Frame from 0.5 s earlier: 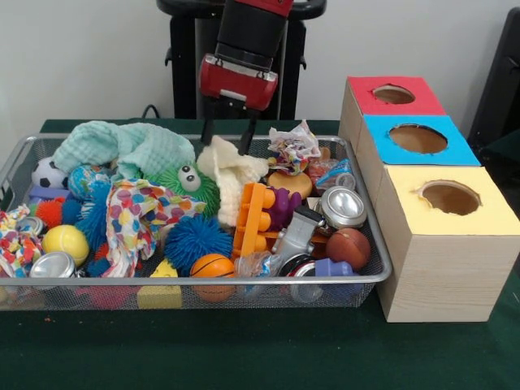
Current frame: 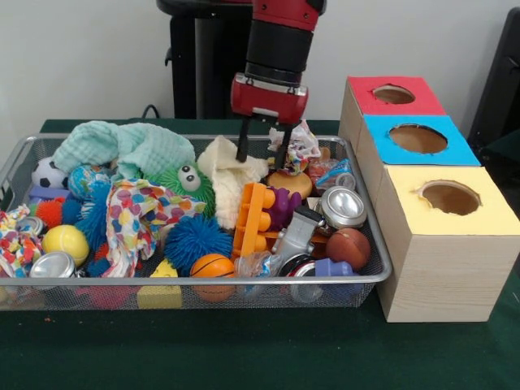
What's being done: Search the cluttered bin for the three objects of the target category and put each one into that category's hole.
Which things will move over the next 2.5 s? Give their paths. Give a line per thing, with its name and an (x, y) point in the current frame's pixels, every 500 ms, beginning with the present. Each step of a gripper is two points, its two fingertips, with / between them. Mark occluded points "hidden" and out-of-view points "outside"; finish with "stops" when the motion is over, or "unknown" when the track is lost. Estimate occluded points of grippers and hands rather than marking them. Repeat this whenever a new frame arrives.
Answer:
crumpled polka-dot wrapping paper: (293, 148) (293, 149) (295, 152) (298, 147) (300, 149) (303, 152)
gripper: (272, 168)/(245, 163) (293, 177)/(266, 173) (309, 175)/(284, 172) (313, 140)/(286, 138) (314, 141)/(287, 139) (316, 169)/(292, 167)

